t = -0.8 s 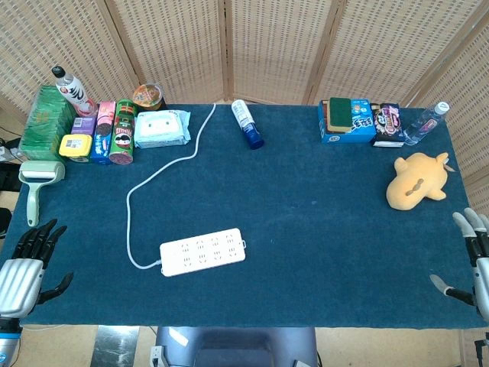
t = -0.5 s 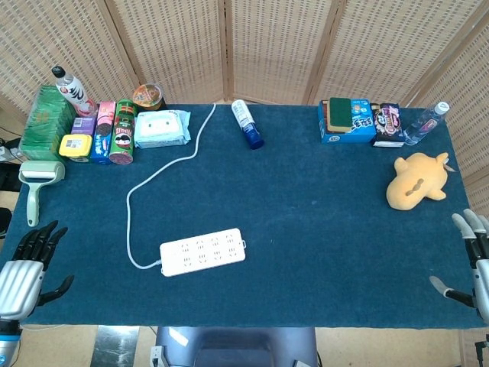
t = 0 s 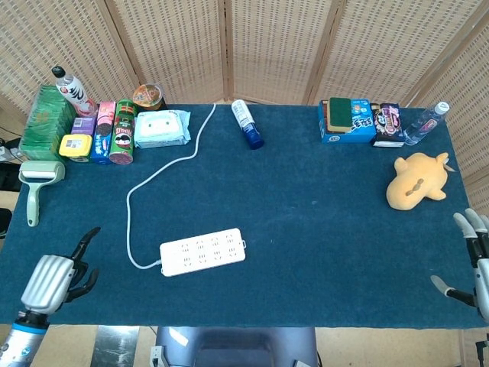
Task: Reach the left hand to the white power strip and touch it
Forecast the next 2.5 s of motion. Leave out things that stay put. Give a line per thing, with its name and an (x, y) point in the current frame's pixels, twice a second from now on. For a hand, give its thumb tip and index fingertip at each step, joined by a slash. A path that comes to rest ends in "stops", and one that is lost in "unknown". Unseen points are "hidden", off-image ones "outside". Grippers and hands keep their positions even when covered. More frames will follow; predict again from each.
left hand: (97, 269)/(99, 228) (136, 276)/(147, 247) (157, 282)/(168, 259) (160, 279)/(171, 258) (164, 276)/(175, 257) (160, 271)/(169, 250)

